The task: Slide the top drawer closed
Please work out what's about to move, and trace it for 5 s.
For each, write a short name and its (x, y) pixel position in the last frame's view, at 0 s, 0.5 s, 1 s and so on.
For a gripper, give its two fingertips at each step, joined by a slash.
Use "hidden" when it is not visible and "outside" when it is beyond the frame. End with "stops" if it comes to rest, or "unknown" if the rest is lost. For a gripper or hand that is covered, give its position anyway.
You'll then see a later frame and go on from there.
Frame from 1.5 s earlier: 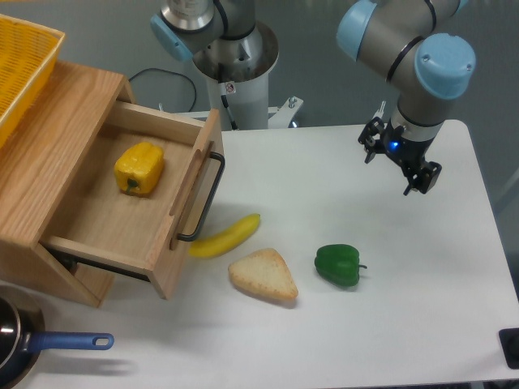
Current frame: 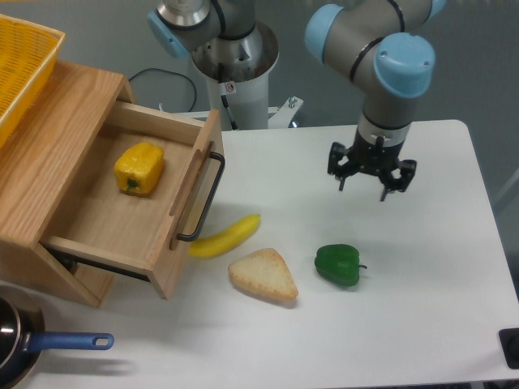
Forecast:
wooden drawer with black handle: (136, 193) (136, 193) (136, 193) (126, 190) (113, 188) (88, 181) (70, 177) (55, 173) (45, 171) stops
yellow bell pepper: (139, 168) (139, 168) (139, 168) (130, 166) (117, 163) (92, 156) hidden hidden hidden hidden hidden
gripper: (379, 198)/(341, 188) (310, 212)/(310, 212) (260, 207)/(260, 207) (212, 200)/(212, 200) (197, 195)/(197, 195) (169, 188)/(169, 188) (149, 180)/(149, 180) (133, 176)/(133, 176) (118, 172)/(118, 172) (151, 183)/(133, 177) (308, 194)/(259, 185)

